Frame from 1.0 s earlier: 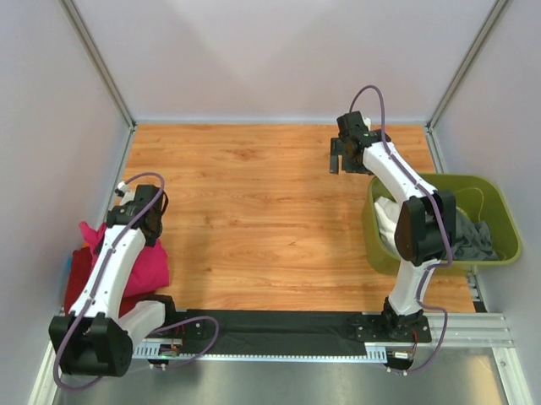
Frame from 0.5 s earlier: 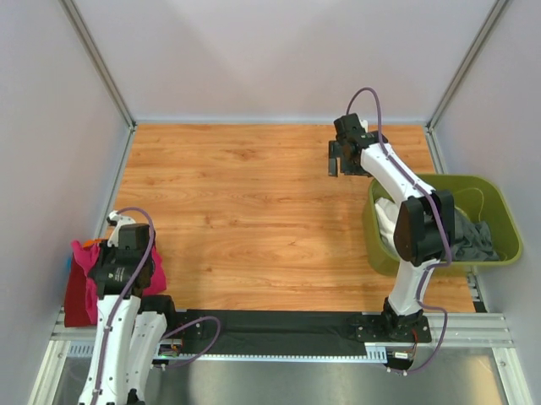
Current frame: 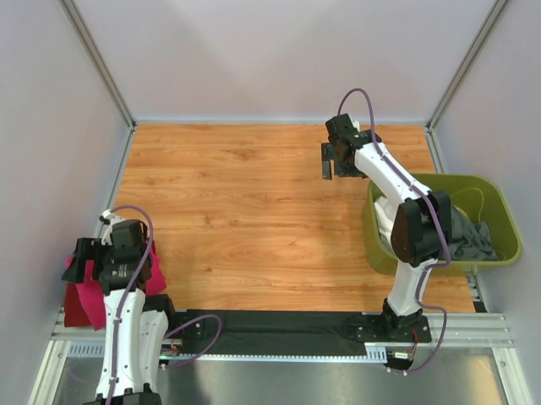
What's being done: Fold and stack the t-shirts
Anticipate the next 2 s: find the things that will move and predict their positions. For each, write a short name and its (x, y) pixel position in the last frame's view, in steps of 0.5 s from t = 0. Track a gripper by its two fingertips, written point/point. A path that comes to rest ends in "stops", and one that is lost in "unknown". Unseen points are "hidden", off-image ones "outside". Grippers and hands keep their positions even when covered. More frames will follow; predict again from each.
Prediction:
robot's left gripper: (64, 277)/(94, 275) (56, 236)/(93, 223) (117, 185)/(148, 175) (147, 180)/(180, 181) (154, 202)/(185, 201)
robot's right gripper: (334, 178)/(363, 176) (326, 158)/(357, 158) (332, 133)/(364, 136) (359, 158)/(392, 164) (358, 185)/(388, 192)

